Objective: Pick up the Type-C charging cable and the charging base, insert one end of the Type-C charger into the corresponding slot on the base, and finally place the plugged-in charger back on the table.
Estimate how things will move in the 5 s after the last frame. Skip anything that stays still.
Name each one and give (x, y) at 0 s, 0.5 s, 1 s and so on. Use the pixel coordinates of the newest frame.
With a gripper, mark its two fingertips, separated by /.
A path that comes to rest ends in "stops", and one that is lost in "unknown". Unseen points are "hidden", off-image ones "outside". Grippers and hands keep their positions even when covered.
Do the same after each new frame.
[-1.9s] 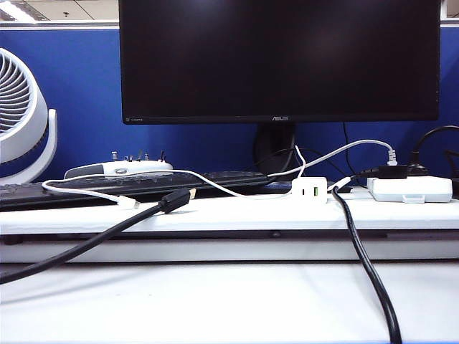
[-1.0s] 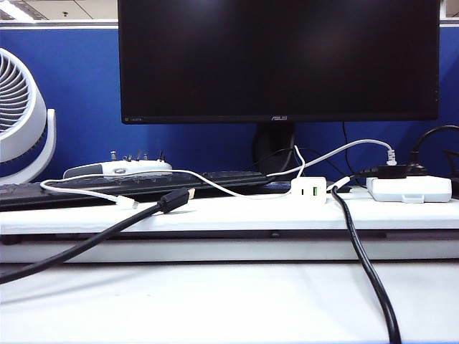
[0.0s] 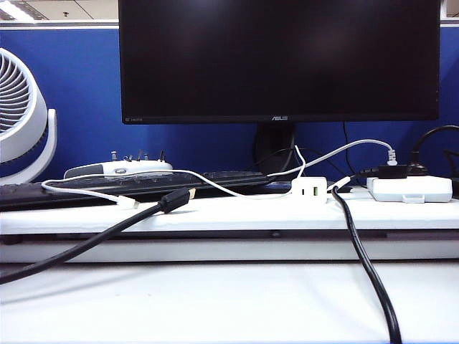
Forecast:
robot's left gripper: outside outside (112, 110)/(112, 110) (117, 175)/(122, 184) (125, 198)/(123, 209) (135, 195)/(135, 205) (138, 202)/(139, 210) (139, 211)/(141, 219) (125, 209)/(126, 218) (131, 209)/(132, 216) (133, 209)/(134, 214)

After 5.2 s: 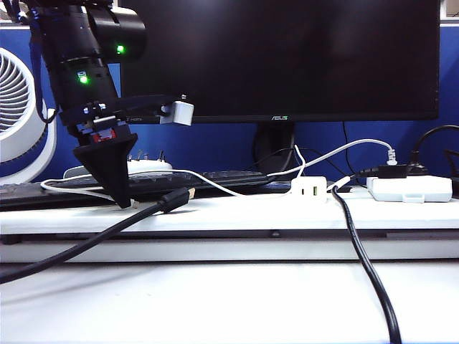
white Type-C charging cable: (174, 173) (176, 173) (185, 164) (180, 125) (186, 114) (195, 107) (204, 97) stops
robot's left gripper: (132, 211)/(132, 214) (132, 212)/(132, 213) (170, 165)/(171, 165) (243, 14)/(243, 12) outside outside outside outside stops
robot's right gripper: outside outside outside outside outside (317, 66)/(320, 68) (305, 141)/(310, 144) (271, 129)/(304, 147) (287, 137)/(325, 151) (288, 156)/(336, 170) (288, 172)/(338, 185)

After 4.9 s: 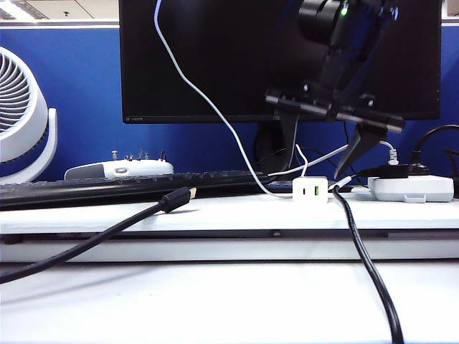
white Type-C charging cable: (204, 97) (204, 96) (204, 96) (204, 96) (204, 96) (204, 96) (204, 96) (205, 96) (212, 94) (256, 90) (265, 89)
white charging base: (309, 190) (309, 190) (309, 190) (312, 190) (312, 190) (312, 186) (313, 176) (313, 120) hidden hidden hidden
robot's right gripper: (289, 166)/(338, 179) (286, 180)/(334, 192) (283, 181)/(331, 192) (293, 185)/(334, 193) (292, 192)/(333, 200) (296, 196)/(328, 202) (290, 191)/(322, 199) (298, 52)/(327, 67) outside outside outside

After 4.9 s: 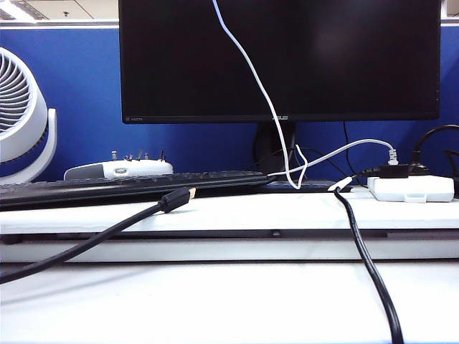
white Type-C charging cable: (263, 89) (270, 87) (272, 87) stops

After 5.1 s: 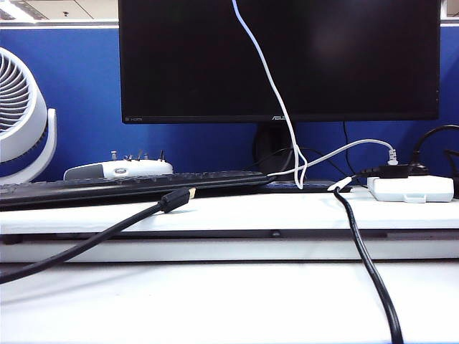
white Type-C charging cable: (275, 88) (277, 87) (280, 87) (284, 86) (283, 87) (283, 87) (282, 89) (282, 90) (284, 91) (275, 92) (263, 93)

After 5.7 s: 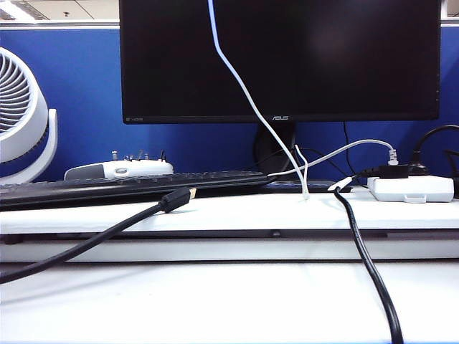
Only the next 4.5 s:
white Type-C charging cable: (247, 95) (239, 101) (240, 117) (262, 141) (284, 186) (271, 221) (271, 229) stops
white charging base: hidden hidden hidden hidden (267, 83) (249, 153) (253, 185) (252, 189) stops
robot's right gripper: outside outside outside outside/(288, 11) (249, 87)/(272, 101) (235, 174)/(259, 181) (234, 186)/(259, 192) (231, 179)/(267, 187) outside outside

